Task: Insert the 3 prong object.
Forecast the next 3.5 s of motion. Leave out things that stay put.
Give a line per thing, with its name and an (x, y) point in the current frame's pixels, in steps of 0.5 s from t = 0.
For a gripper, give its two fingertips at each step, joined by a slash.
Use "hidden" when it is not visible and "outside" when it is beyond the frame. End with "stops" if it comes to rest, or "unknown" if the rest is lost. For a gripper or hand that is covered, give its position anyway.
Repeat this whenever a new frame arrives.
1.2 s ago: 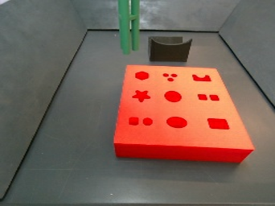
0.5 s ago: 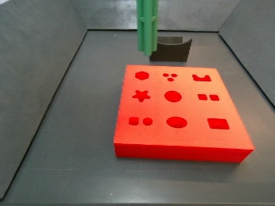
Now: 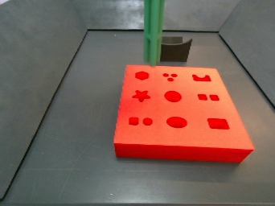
green three-prong peg: (153, 25) (164, 31) (174, 31) (176, 33) (177, 34) (177, 39) (178, 46) (176, 56)
gripper: outside (177, 10)/(157, 12) (187, 6)/(167, 10) (193, 16)/(174, 18) (191, 18)/(172, 19) (188, 23)/(169, 25) (190, 33)/(172, 34) (186, 46)/(170, 47)

